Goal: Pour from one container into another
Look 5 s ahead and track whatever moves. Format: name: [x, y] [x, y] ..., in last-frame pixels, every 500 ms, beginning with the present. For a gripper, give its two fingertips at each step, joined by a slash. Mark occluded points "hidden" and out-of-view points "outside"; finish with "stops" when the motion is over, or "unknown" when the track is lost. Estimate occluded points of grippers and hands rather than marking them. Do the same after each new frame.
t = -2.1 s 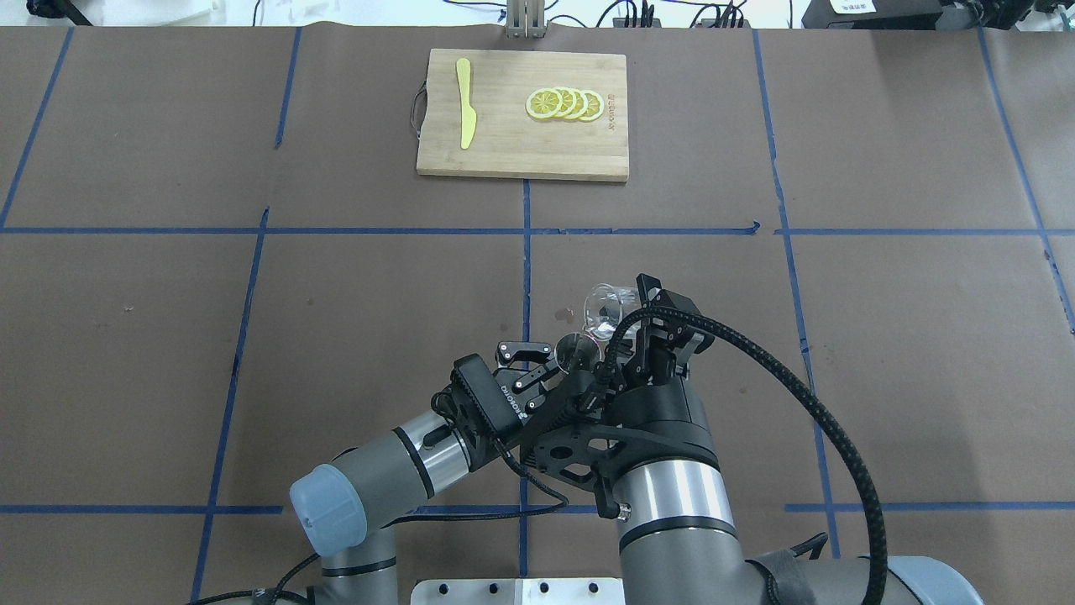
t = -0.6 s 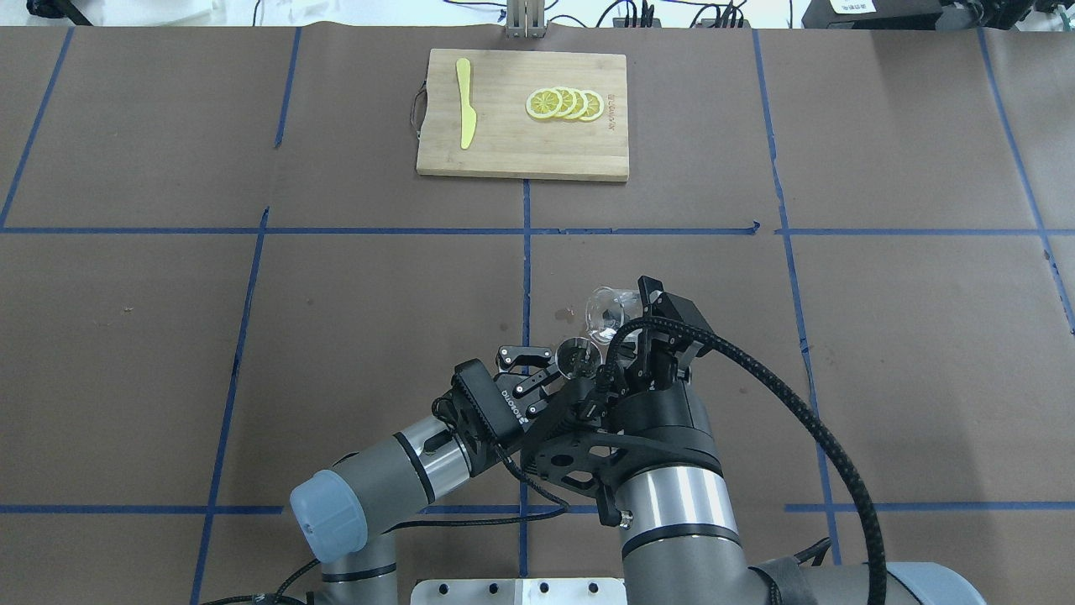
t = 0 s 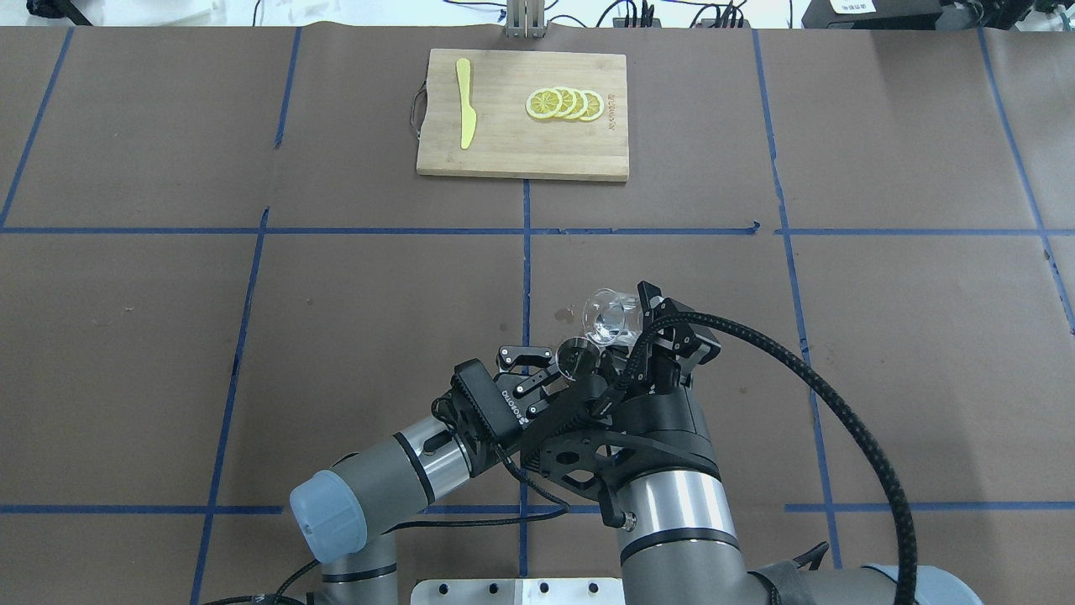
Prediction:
steel jigger: [573, 356] [563, 350] [533, 334] [458, 294] [353, 262] [262, 228] [184, 221] [157, 228] [115, 236] [70, 244] [51, 250]
clear glass measuring cup: [613, 316] [614, 311] [626, 302] [665, 284] [717, 258] [734, 250] [745, 248] [751, 246] [752, 242] stops
robot's left gripper: [594, 358]/[604, 372] [594, 357]/[604, 371] [555, 327]/[566, 338] [472, 277]/[486, 285] [356, 239]/[371, 245] [255, 189]/[272, 194] [173, 196]/[190, 200] [140, 224]/[155, 227] [80, 231]/[95, 232] [43, 232]/[58, 233] [61, 233]/[75, 233]
robot's right gripper: [610, 313]/[640, 282] [594, 310]/[631, 281] [599, 298]/[644, 273] [632, 279]/[681, 264] [687, 254]/[734, 245] [694, 248]/[737, 243] [715, 249]/[756, 244] [721, 244]/[762, 240] stops

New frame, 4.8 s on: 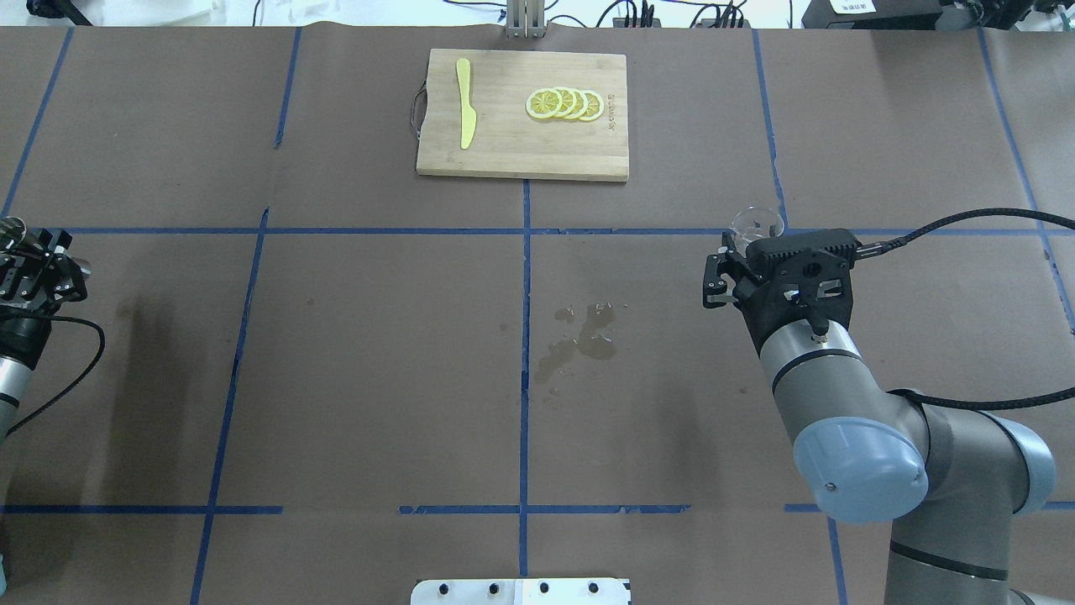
steel jigger: [40, 249] [60, 257] [71, 264] [75, 267] [79, 271] [81, 275] stops
robot's left gripper: [51, 233]/[65, 233] [74, 240]/[88, 241] [83, 248]/[96, 249] [90, 254]/[103, 256] [93, 260]/[106, 262] [94, 262]/[107, 263] [93, 263]/[107, 265] [91, 263]/[110, 265] [70, 265]/[122, 272] [45, 272]/[106, 281] [53, 287]/[113, 298]

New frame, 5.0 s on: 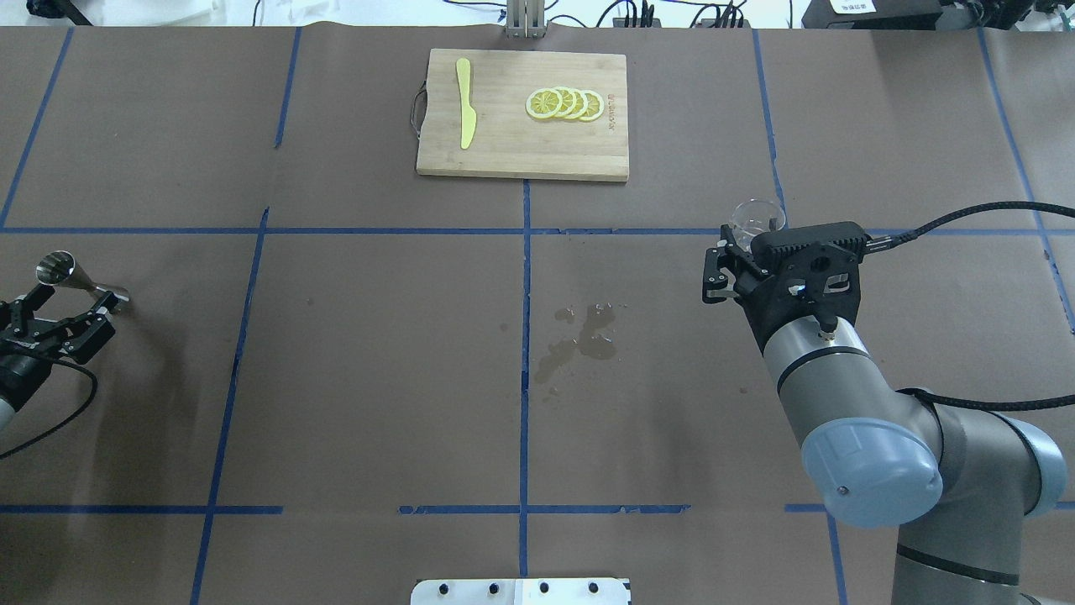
clear glass measuring cup: [756, 227] [756, 225] [759, 223] [761, 223] [764, 222] [767, 239] [770, 263] [775, 290] [783, 303] [788, 310] [792, 316]
robot's left gripper: [52, 286]/[112, 296] [33, 311]/[92, 324] outside/[14, 363] outside outside outside outside outside outside stops
robot's right gripper: [722, 231]/[764, 226] [723, 229]/[765, 224] [725, 229]/[767, 223] [727, 230]/[769, 225] [729, 228]/[771, 223] [725, 235]/[765, 231] [734, 262]/[769, 259] [747, 285]/[780, 282] [756, 297]/[788, 294] [758, 305]/[790, 302] [760, 312]/[792, 309]

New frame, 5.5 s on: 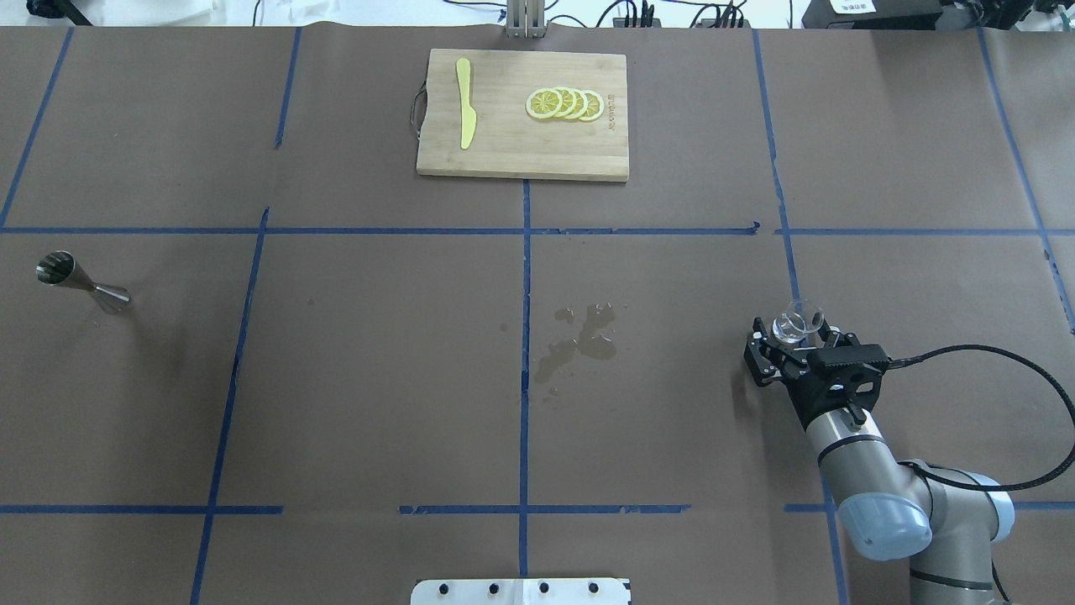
robot's right gripper: [756, 322]/[807, 319] [751, 341]/[811, 335] [779, 369]/[840, 360] [877, 379]/[936, 368] [916, 309]/[974, 299] [969, 203]/[1029, 192] outside outside outside outside outside

